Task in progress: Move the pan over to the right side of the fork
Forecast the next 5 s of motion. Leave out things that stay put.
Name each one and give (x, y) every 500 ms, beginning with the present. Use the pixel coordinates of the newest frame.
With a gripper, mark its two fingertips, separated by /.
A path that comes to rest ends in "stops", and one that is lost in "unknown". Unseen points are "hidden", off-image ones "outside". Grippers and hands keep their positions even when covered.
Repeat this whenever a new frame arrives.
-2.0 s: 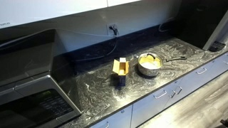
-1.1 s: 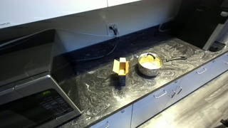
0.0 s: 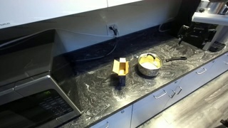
gripper: (198, 47)/(180, 44) (196, 50)/(179, 46) (189, 55)/(177, 49) (182, 60)/(174, 53) (180, 61)/(173, 54) (178, 65)/(170, 59) (175, 65)/(170, 60) (172, 64)/(170, 63) (171, 64)/(170, 63) (168, 63)/(167, 62) (166, 63)/(166, 62)

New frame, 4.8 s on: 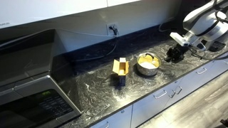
steel pan with glass lid: (152, 64) (152, 63) (153, 62) (154, 61) (156, 54) (160, 46) (162, 43) (162, 43) (160, 45) stops
gripper: (167, 63)/(167, 62) (165, 62)/(165, 61) (166, 62)/(166, 61) (168, 60)/(167, 59) (171, 53)/(170, 52) (175, 46)/(175, 45) (175, 45)/(175, 45) (175, 45)/(175, 45) (173, 47)/(173, 47) (172, 48)/(172, 48) (171, 45)/(171, 41)

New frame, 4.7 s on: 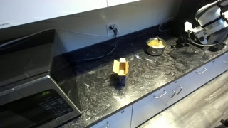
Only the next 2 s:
gripper: (171, 48)/(171, 47) (172, 43)/(172, 39) (180, 44)/(179, 39) (190, 43)/(185, 36) (197, 42)/(189, 35)

